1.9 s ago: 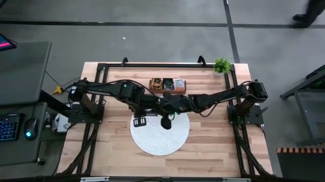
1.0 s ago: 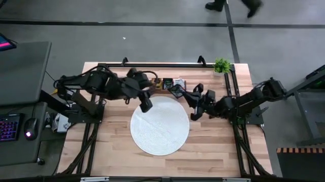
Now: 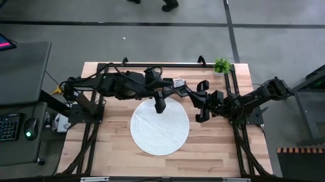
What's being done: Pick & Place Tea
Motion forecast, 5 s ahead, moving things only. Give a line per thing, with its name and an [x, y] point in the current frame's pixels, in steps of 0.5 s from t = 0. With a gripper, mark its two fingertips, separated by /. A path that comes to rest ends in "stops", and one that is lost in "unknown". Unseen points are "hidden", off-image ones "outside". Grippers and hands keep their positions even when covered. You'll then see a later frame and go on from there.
black tea bag: [182, 92] [183, 92] [183, 92] [182, 91] [174, 88] [167, 82] [166, 79] [168, 84] stops
robot's left gripper: [173, 83]/[176, 89] [179, 88]/[181, 94] [181, 89]/[181, 90] [180, 90]/[180, 90] [174, 90]/[174, 90] [161, 80]/[161, 80] [163, 76]/[163, 76] [168, 82]/[168, 82] [167, 82]/[167, 82] [167, 83]/[167, 83] [166, 86]/[166, 86]
robot's right gripper: [189, 92]/[189, 92] [190, 92]/[190, 92] [190, 92]/[190, 92] [188, 92]/[188, 91] [188, 88]/[191, 81] [197, 91]/[201, 87] [201, 99]/[201, 99] [204, 101]/[204, 101] stops

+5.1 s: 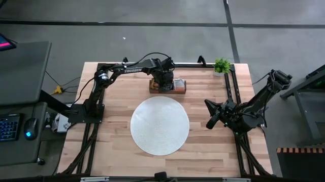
robot's left gripper: [166, 86]/[166, 86] [166, 84]/[166, 87] [167, 76]/[168, 82] [164, 67]/[164, 67] [138, 67]/[138, 67] [121, 90]/[121, 90] [128, 96]/[128, 96] [127, 96]/[127, 96] [127, 97]/[127, 97] [127, 96]/[127, 96] [127, 94]/[127, 94]
robot's right gripper: [205, 101]/[205, 101] [205, 101]/[205, 101] [205, 101]/[205, 101] [207, 98]/[207, 98] [208, 97]/[208, 97] [208, 97]/[208, 97] [209, 96]/[209, 96] [209, 95]/[209, 95] [193, 90]/[193, 90] [217, 82]/[217, 82] [205, 88]/[205, 88]

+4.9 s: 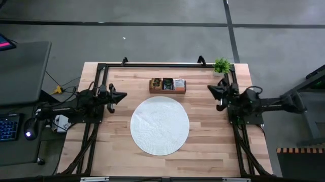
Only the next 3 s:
robot's left gripper: [127, 94]/[127, 94] [127, 96]/[127, 96] [128, 97]/[128, 97] [128, 102]/[128, 102] stops
robot's right gripper: [208, 86]/[208, 86] [204, 92]/[204, 92] [204, 102]/[204, 102] [206, 105]/[206, 105] stops

